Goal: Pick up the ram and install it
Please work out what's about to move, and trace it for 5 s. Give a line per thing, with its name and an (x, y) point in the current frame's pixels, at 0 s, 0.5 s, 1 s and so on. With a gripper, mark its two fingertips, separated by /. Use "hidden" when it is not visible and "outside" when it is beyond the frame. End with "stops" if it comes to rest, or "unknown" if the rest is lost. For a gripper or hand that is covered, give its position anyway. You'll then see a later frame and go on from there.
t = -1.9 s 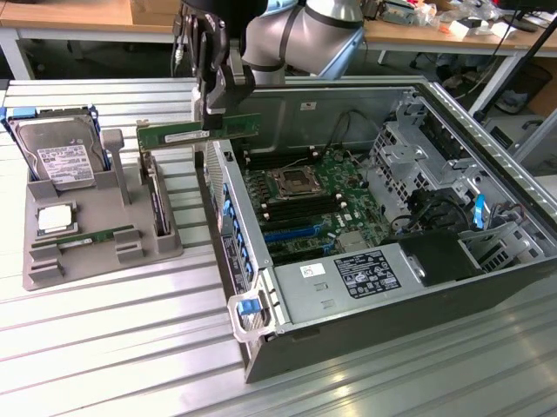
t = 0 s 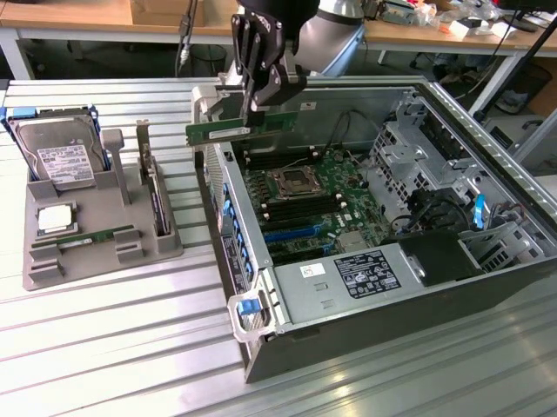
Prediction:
green RAM stick: (243, 129) (252, 129) (261, 128) (270, 127) (279, 127) (287, 126) (296, 125) (305, 125) (314, 124) (323, 123) (330, 123)
gripper: (249, 120)/(250, 121) (261, 119)/(262, 120) (268, 119)/(269, 120) (278, 118)/(279, 119) (286, 117)/(287, 118) (294, 117)/(295, 118) (303, 116)/(304, 117) (312, 116)/(312, 117) (321, 115)/(322, 116) (330, 114)/(331, 115) (338, 114)/(339, 115)

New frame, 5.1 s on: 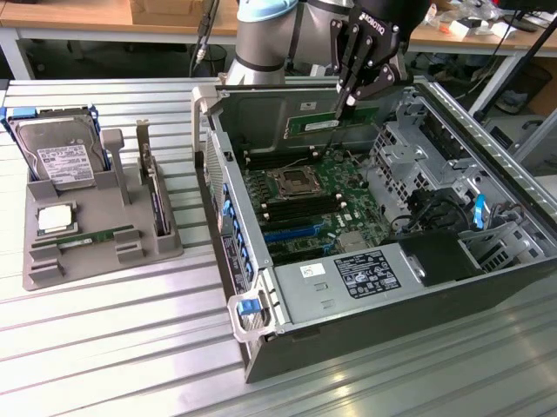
green RAM stick: (332, 123) (339, 123) (347, 122) (356, 121) (365, 121) (375, 120) (384, 119) (393, 118) (394, 117) stops
gripper: (339, 114)/(340, 115) (346, 113)/(347, 114) (355, 113)/(356, 114) (360, 112)/(361, 113) (371, 111)/(372, 113) (379, 111)/(380, 112) (391, 110)/(392, 111) (400, 109)/(401, 111) stops

